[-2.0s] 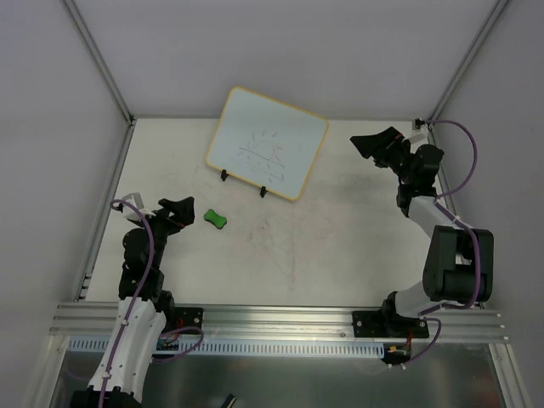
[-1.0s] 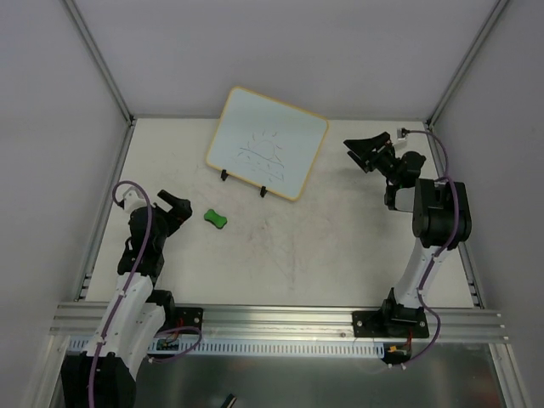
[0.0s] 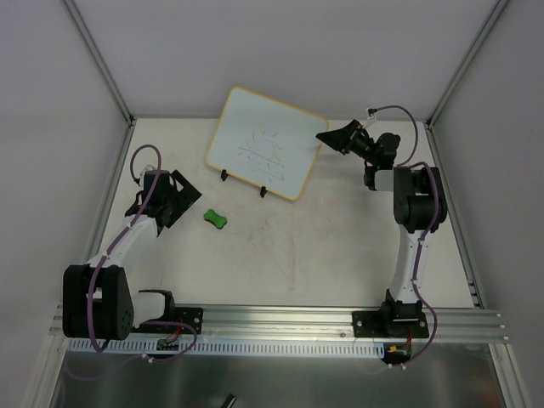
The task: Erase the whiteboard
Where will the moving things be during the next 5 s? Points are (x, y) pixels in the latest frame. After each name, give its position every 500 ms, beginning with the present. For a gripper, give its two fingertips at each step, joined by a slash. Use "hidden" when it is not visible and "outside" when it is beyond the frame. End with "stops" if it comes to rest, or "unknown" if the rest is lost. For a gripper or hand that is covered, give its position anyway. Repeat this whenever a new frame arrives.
robot's left gripper: (180, 213)/(199, 193) (190, 215)/(210, 196) (196, 218)/(218, 200) (199, 222)/(219, 204) (204, 222)/(217, 206) (207, 220)/(213, 211) (206, 223)/(216, 210) (208, 217)/(220, 203) (212, 218)/(224, 206) stops
robot's right gripper: (318, 134)/(323, 137) (314, 134)/(317, 135) (307, 136)/(309, 136) stops

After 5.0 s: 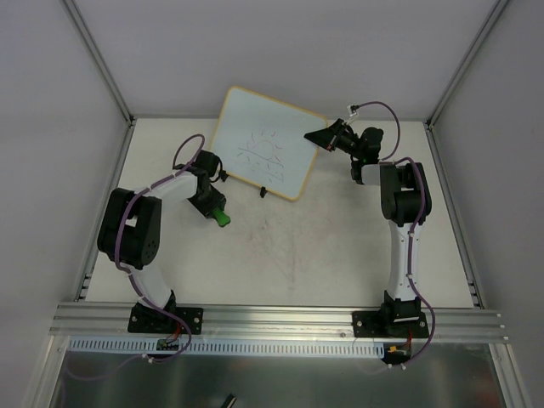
green bone-shaped eraser: (220, 216) (222, 170) (232, 131) (239, 122) (241, 122) (256, 121) (282, 121) (299, 128) (295, 127) (252, 126) (238, 135)
robot's left gripper: (215, 215)/(222, 209) (217, 167)/(224, 162) (227, 125)/(235, 122) (238, 123)/(245, 121) (238, 118)/(244, 116) (242, 116)/(248, 114) (280, 117)/(287, 117) (296, 122)/(302, 124) (289, 122)/(296, 123) (248, 123)/(254, 121) (232, 136)/(238, 132)

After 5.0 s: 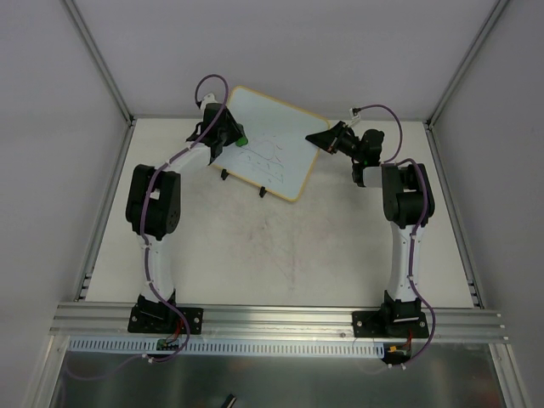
green bone-shaped eraser: (239, 135) (230, 139) (259, 138) (286, 143) (285, 143) (256, 146) (243, 151) (237, 159) (232, 165) (232, 165) (238, 164)
robot's left gripper: (234, 134)/(240, 131) (226, 139)/(232, 135) (256, 135)/(263, 133) (284, 139)/(291, 139) (279, 139)/(286, 138) (246, 146)/(252, 143) (240, 150)/(243, 145) (231, 160)/(235, 155) (226, 168)/(229, 162) (228, 167)/(231, 162) (233, 163)/(239, 159)

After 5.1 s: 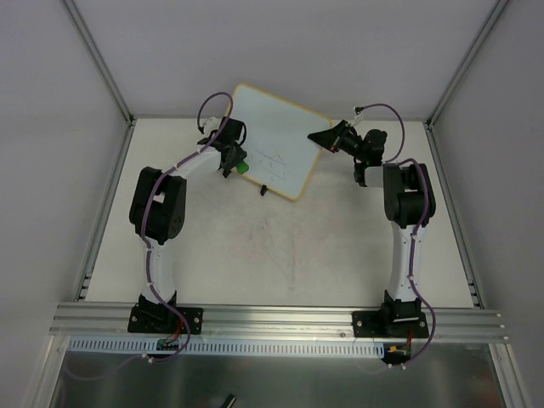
green bone-shaped eraser: (239, 164) (265, 162) (290, 151) (297, 152) (274, 151) (256, 152) (255, 153) (270, 157) (288, 162) (279, 163) (263, 165)
robot's left gripper: (236, 163)/(242, 159) (261, 162)/(267, 158) (290, 148)/(296, 146) (297, 148)/(304, 148) (275, 149)/(281, 148) (247, 150)/(253, 148) (248, 151)/(254, 149) (273, 154)/(280, 153) (288, 158)/(295, 159) (270, 160)/(277, 159) (257, 163)/(263, 161)

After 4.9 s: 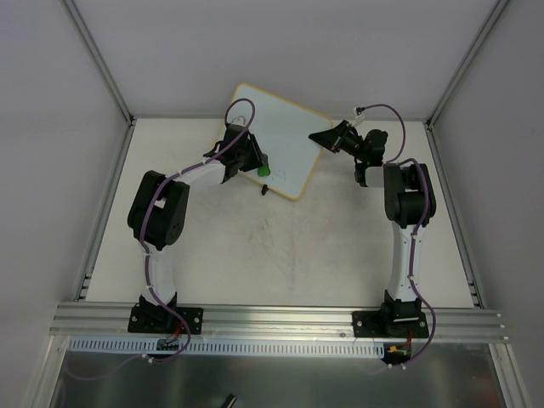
green bone-shaped eraser: (263, 165) (267, 167) (283, 174) (291, 180) (291, 180) (278, 180) (269, 178) (255, 170) (258, 166) (260, 153) (243, 155)
black whiteboard stand: (247, 178) (247, 178) (247, 178) (247, 178) (247, 178) (247, 178) (246, 177) (235, 170) (234, 170) (234, 173) (234, 174)
robot's left gripper: (257, 163)/(263, 161) (259, 164)/(265, 162) (280, 169)/(286, 169) (292, 176)/(299, 177) (287, 176)/(294, 176) (269, 176)/(275, 175) (262, 175)/(269, 173) (249, 168)/(254, 165) (249, 165)/(253, 161) (265, 152)/(270, 148) (229, 156)/(234, 152)

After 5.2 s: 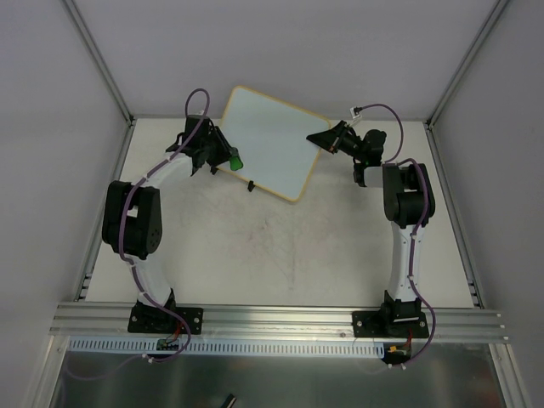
yellow-framed whiteboard: (268, 143) (268, 143) (268, 143) (268, 143) (268, 143) (268, 143) (268, 143) (265, 141) (260, 133) (251, 133) (251, 133)
green bone-shaped eraser: (235, 159) (232, 168) (227, 161) (217, 155) (208, 167) (216, 210) (218, 215) stops
robot's left gripper: (230, 156)/(236, 153) (229, 165)/(234, 163) (222, 157)/(228, 155) (212, 135)/(218, 132) (203, 173)/(209, 169) (213, 210)/(219, 206) (208, 214)/(231, 201) (204, 213)/(228, 201) (203, 215)/(227, 203) stops
robot's right gripper: (308, 137)/(308, 137) (308, 137)/(308, 137) (308, 137)/(308, 137) (307, 137)/(307, 137) (307, 137)/(307, 137) (307, 137)/(307, 137) (307, 137)/(307, 137) (304, 134)/(304, 134) (298, 126)/(298, 126) (289, 127)/(289, 127) (289, 126)/(289, 126)

